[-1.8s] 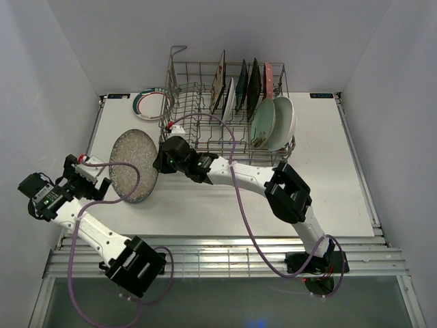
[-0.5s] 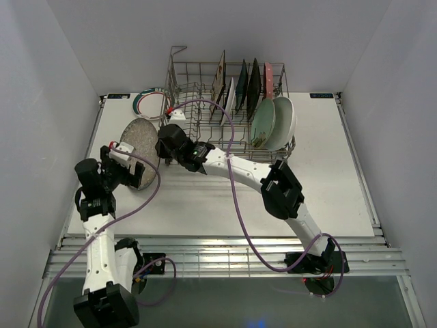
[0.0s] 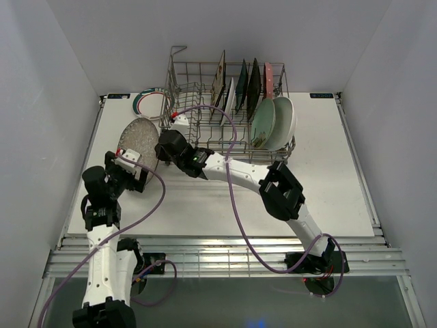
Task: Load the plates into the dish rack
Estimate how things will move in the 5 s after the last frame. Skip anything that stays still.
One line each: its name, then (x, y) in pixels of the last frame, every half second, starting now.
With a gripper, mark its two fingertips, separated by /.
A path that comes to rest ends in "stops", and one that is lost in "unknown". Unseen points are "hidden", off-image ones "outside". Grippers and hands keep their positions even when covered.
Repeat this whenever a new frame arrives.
large speckled plate: (139, 153) (139, 152) (138, 149) (138, 147) (138, 143) (140, 137) (142, 130) (162, 124) (188, 117) (214, 110) (221, 111)
robot's left gripper: (126, 160)/(147, 171) (136, 161)/(157, 174) (141, 162)/(161, 174) (135, 165)/(156, 177) (135, 166)/(150, 174) (138, 162)/(148, 167) (134, 157)/(144, 162) (139, 141)/(149, 147) (153, 125)/(163, 133) (189, 124)/(195, 129) (212, 121)/(217, 126)
robot's right gripper: (156, 146)/(159, 146) (156, 146)/(159, 146) (157, 149)/(160, 149) (156, 145)/(159, 145) (160, 141)/(162, 141) (162, 136)/(165, 136) (159, 128)/(163, 128) (166, 112)/(171, 113) (186, 100)/(192, 102) (222, 89)/(222, 89) (258, 103)/(258, 103)

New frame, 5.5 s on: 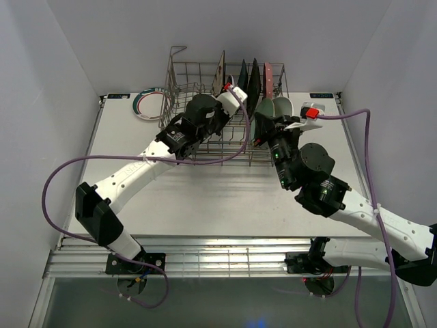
large speckled plate: (227, 111) (228, 111) (226, 111) (218, 113) (215, 113) (215, 111) (216, 105) (224, 96) (240, 96) (245, 101) (237, 110)
robot's left gripper: (221, 110)/(225, 114) (226, 103)/(230, 107) (230, 91)/(235, 95) (230, 89)/(235, 92) (230, 90)/(235, 93) (228, 87)/(232, 90) (224, 78)/(229, 80) (226, 75)/(231, 76) (241, 78)/(246, 80) (253, 77)/(258, 78) (250, 58)/(254, 59)
robot's right gripper: (257, 112)/(257, 112) (258, 124)/(258, 124) (242, 140)/(258, 140) (211, 149)/(233, 145) (195, 145)/(217, 141) (196, 137)/(212, 135) (200, 132)/(207, 131) (209, 132)/(214, 131) (225, 135)/(230, 135) (239, 134)/(243, 134) (251, 124)/(251, 124)

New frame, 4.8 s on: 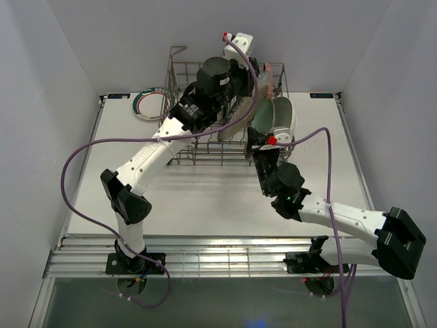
large speckled plate: (244, 105) (223, 119) (215, 116) (214, 115) (214, 115) (214, 115) (214, 116) (213, 117) (219, 120) stops
robot's left gripper: (252, 71)/(257, 73) (243, 63)/(246, 64) (158, 74)/(179, 78) (168, 72)/(182, 81) (183, 77)/(193, 90) (192, 88)/(199, 99) (196, 95)/(199, 101) (195, 99)/(199, 105) (206, 102)/(208, 107) (210, 104)/(212, 107) (214, 104)/(216, 106)
robot's right gripper: (249, 127)/(249, 127) (257, 120)/(257, 120) (234, 107)/(240, 106) (223, 113)/(243, 108) (222, 114)/(243, 107) (220, 117)/(240, 109) (221, 121)/(241, 113) (221, 121)/(242, 113) (227, 124)/(248, 117) (235, 128)/(257, 122) (239, 129)/(261, 123)

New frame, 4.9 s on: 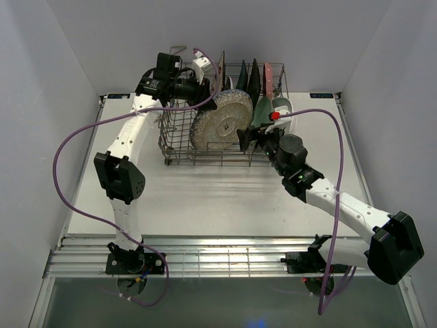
large speckled plate: (221, 121) (221, 120) (221, 120) (221, 119) (219, 111) (214, 108) (218, 106) (226, 108) (232, 107) stops
robot's left gripper: (214, 104)/(216, 106) (217, 102)/(219, 104) (218, 99)/(220, 101) (219, 99)/(221, 100) (221, 91)/(223, 92) (221, 85)/(222, 86) (225, 80)/(226, 81) (236, 84)/(237, 84) (245, 85)/(246, 85) (247, 82)/(249, 82) (245, 87)/(246, 87)
robot's right gripper: (238, 129)/(261, 124) (240, 128)/(262, 123) (239, 124)/(261, 120) (251, 113)/(251, 113) (251, 111)/(257, 111) (248, 112)/(254, 112) (242, 111)/(247, 110) (243, 110)/(248, 110) (245, 112)/(250, 111) (249, 107)/(253, 107) (247, 98)/(252, 98)

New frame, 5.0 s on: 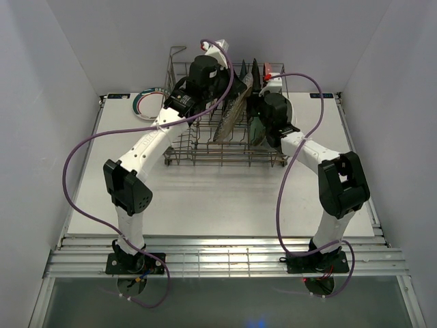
large speckled plate: (233, 107) (235, 106) (236, 104) (240, 102) (248, 105) (249, 105) (247, 105) (246, 105) stops
robot's left gripper: (245, 86)/(246, 86) (245, 83)/(247, 82) (248, 82)/(250, 81) (250, 75)/(252, 75) (263, 79)/(265, 79) (264, 79)/(266, 79) (264, 80)/(266, 80) (262, 80)/(264, 80) (259, 82)/(262, 82) (257, 85)/(259, 84) (256, 84)/(258, 83)

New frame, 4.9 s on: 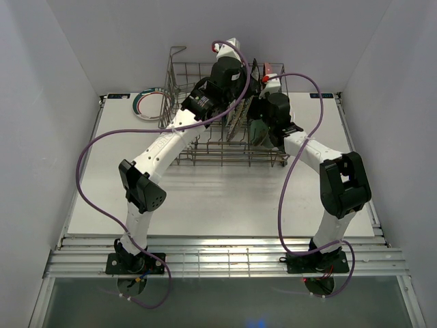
large speckled plate: (243, 105) (243, 105) (243, 105) (245, 105) (248, 105) (251, 105) (252, 104) (253, 103) (252, 103) (252, 103) (255, 98)
robot's left gripper: (256, 84)/(258, 83) (256, 84)/(258, 84) (258, 84)/(260, 83) (260, 88)/(262, 88) (261, 89)/(263, 89) (265, 83)/(267, 83) (265, 83)/(267, 82) (264, 82)/(267, 81) (264, 82)/(266, 81) (264, 82)/(266, 81) (259, 78)/(261, 78)
robot's right gripper: (246, 103)/(250, 102) (246, 103)/(250, 102) (246, 103)/(250, 102) (246, 105)/(250, 105) (246, 107)/(251, 106) (248, 118)/(259, 116) (244, 131)/(263, 124) (225, 149)/(245, 139) (224, 138)/(248, 133) (231, 131)/(247, 129) (247, 132)/(251, 132)

